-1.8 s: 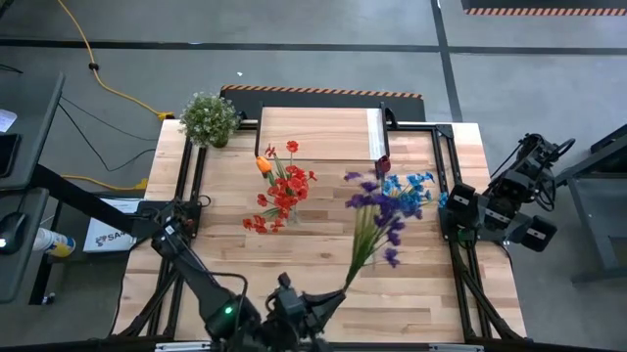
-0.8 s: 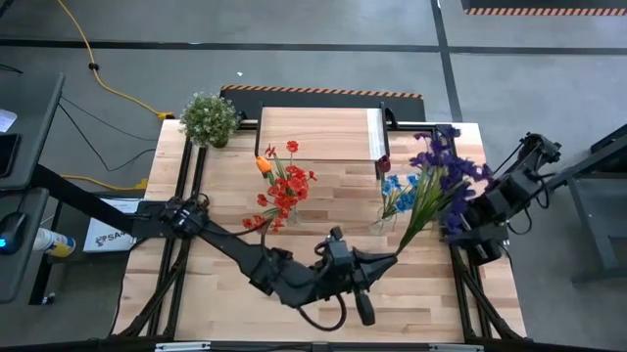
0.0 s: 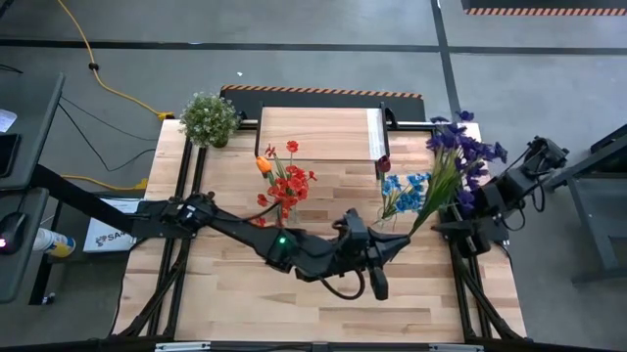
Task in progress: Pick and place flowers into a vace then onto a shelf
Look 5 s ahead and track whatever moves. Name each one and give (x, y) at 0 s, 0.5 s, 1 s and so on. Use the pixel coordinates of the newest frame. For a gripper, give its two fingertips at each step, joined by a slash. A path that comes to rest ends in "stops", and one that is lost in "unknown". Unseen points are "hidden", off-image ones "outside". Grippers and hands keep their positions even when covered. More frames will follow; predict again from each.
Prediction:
purple flower bunch: (457, 168) (454, 171) (451, 172) (447, 170) (445, 171) (452, 175) (463, 177) (485, 172) (474, 185) (436, 201) (404, 209)
robot's left gripper: (408, 238)/(408, 239) (407, 239)/(408, 240) (404, 237)/(405, 238) (399, 237)/(399, 238) (399, 237)/(400, 238) (399, 236)/(400, 238) (397, 240)/(402, 247) (395, 246)/(399, 254) (387, 247)/(392, 254) (369, 255)/(374, 260) (348, 268)/(353, 273)
robot's right gripper: (432, 227)/(424, 209) (420, 225)/(410, 209) (412, 228)/(402, 212) (412, 221)/(403, 205) (414, 214)/(409, 205) (411, 210)/(411, 209) (419, 201)/(419, 201) (443, 192)/(443, 192) (438, 203)/(438, 203) (408, 218)/(408, 218) (388, 218)/(388, 218)

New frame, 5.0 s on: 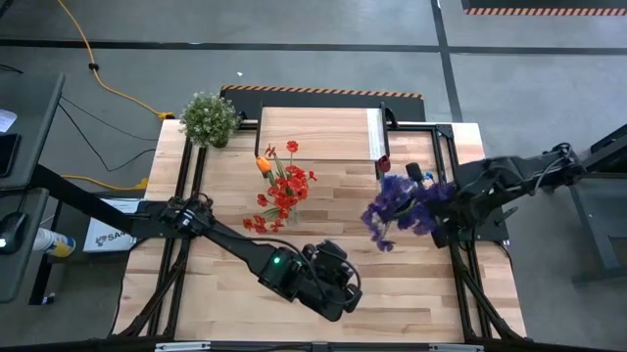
purple flower bunch: (404, 209) (385, 215) (376, 215) (368, 215) (364, 216) (363, 215) stops
robot's right gripper: (388, 218)/(388, 218) (382, 218)/(382, 218) (378, 218)/(378, 218) (374, 215)/(374, 215) (373, 216)/(373, 216) (373, 215)/(373, 215) (373, 214)/(373, 214) (373, 211)/(373, 211) (373, 213)/(373, 210) (374, 214)/(374, 208) (383, 207)/(383, 198)

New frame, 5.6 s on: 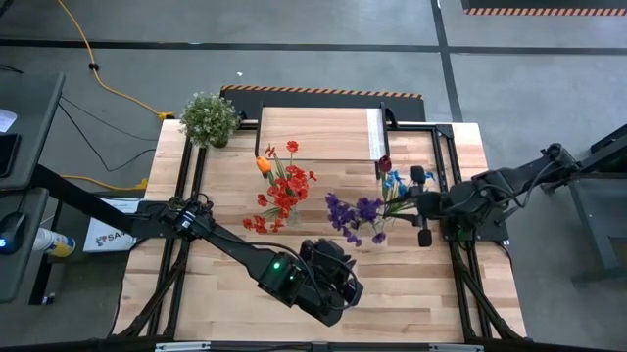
purple flower bunch: (361, 214) (361, 214) (362, 207) (371, 203) (382, 204) stops
robot's left gripper: (350, 257)/(355, 261) (351, 244)/(356, 248) (355, 227)/(361, 230) (365, 215)/(371, 219) (366, 227)/(371, 232) (358, 251)/(363, 256) (337, 294)/(341, 300) (303, 330)/(307, 335) (285, 317)/(289, 321) (272, 290)/(277, 293) (278, 272)/(283, 274)
robot's right gripper: (385, 214)/(384, 205) (390, 209)/(389, 199) (401, 204)/(399, 194) (401, 204)/(399, 194) (404, 202)/(403, 192) (425, 211)/(420, 200) (451, 222)/(444, 212) (453, 224)/(445, 215) (453, 224)/(445, 215) (446, 216)/(439, 206) (444, 213)/(437, 203)

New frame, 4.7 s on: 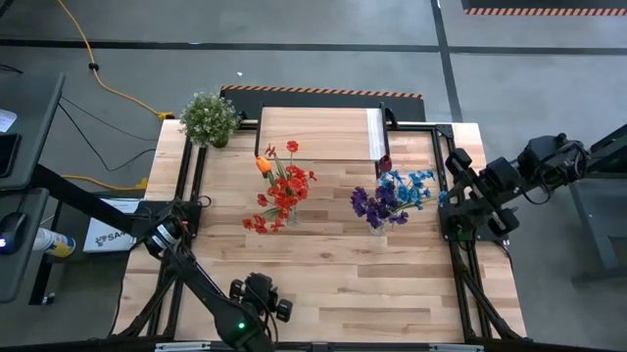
robot's left gripper: (272, 285)/(277, 287) (279, 266)/(289, 270) (270, 263)/(292, 274) (286, 248)/(303, 260) (281, 232)/(300, 243) (282, 219)/(300, 229) (282, 212)/(301, 222) (283, 204)/(303, 212) stops

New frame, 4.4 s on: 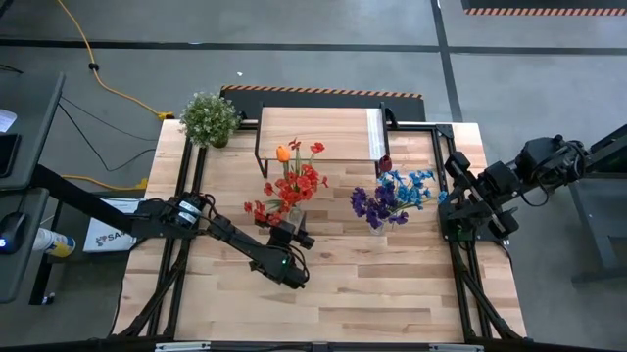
glass vase with red flowers and orange tulip: (291, 188) (290, 188) (289, 188) (287, 187) (290, 186) (287, 179) (275, 161) (251, 128) (263, 92) (264, 74) (271, 73)
robot's left gripper: (286, 203)/(305, 212) (285, 203)/(304, 213) (283, 198)/(303, 205) (285, 199)/(301, 203) (290, 198)/(301, 201) (288, 193)/(300, 196) (287, 178)/(300, 181) (271, 149)/(285, 151) (279, 117)/(293, 119) (271, 96)/(286, 98) (276, 94)/(290, 95)
robot's right gripper: (444, 218)/(437, 209) (440, 221)/(433, 211) (439, 220)/(433, 211) (439, 219)/(432, 209) (438, 219)/(432, 209) (438, 217)/(431, 207) (441, 214)/(434, 204) (445, 206)/(439, 196) stops

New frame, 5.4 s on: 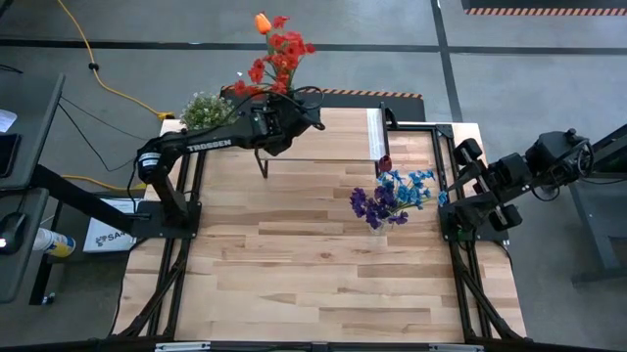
glass vase with red flowers and orange tulip: (277, 72) (274, 80) (270, 88) (269, 91) stops
robot's left gripper: (282, 94)/(295, 94) (286, 102)/(298, 102) (278, 109)/(290, 109) (273, 112)/(285, 111) (274, 114)/(290, 114) (273, 115)/(290, 115) (274, 115)/(290, 115) (274, 116)/(293, 117) (271, 117)/(295, 117) (272, 118)/(296, 120) (274, 121)/(298, 123)

